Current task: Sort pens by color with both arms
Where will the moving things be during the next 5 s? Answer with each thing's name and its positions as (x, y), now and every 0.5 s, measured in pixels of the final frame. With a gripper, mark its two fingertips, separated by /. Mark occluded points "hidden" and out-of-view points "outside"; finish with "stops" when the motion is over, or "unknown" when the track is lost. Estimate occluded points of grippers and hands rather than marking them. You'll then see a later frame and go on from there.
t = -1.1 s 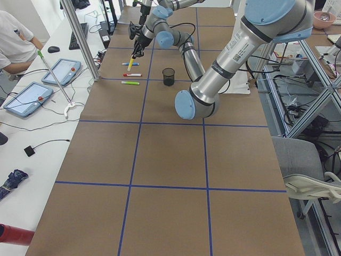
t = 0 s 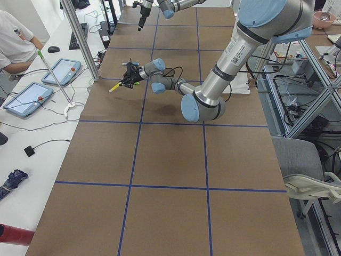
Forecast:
yellow marker pen: (116, 87) (121, 92) (124, 94) stops
robot's left gripper: (120, 85)/(120, 83) (123, 89)/(122, 82) (128, 87)/(128, 76) (134, 96)/(136, 86) (123, 114)/(128, 104) (116, 134)/(123, 120) (120, 155)/(127, 138) (123, 164)/(130, 146) (124, 164)/(130, 146) (127, 162)/(133, 145) (127, 162)/(134, 144)
robot's right gripper: (139, 31)/(141, 28) (139, 31)/(142, 28) (139, 31)/(141, 28) (138, 29)/(140, 25) (139, 22)/(140, 17) (141, 8)/(143, 4) (148, 3)/outside (154, 4)/outside (155, 4)/(154, 0) (161, 5)/(160, 1) (160, 6)/(159, 2)

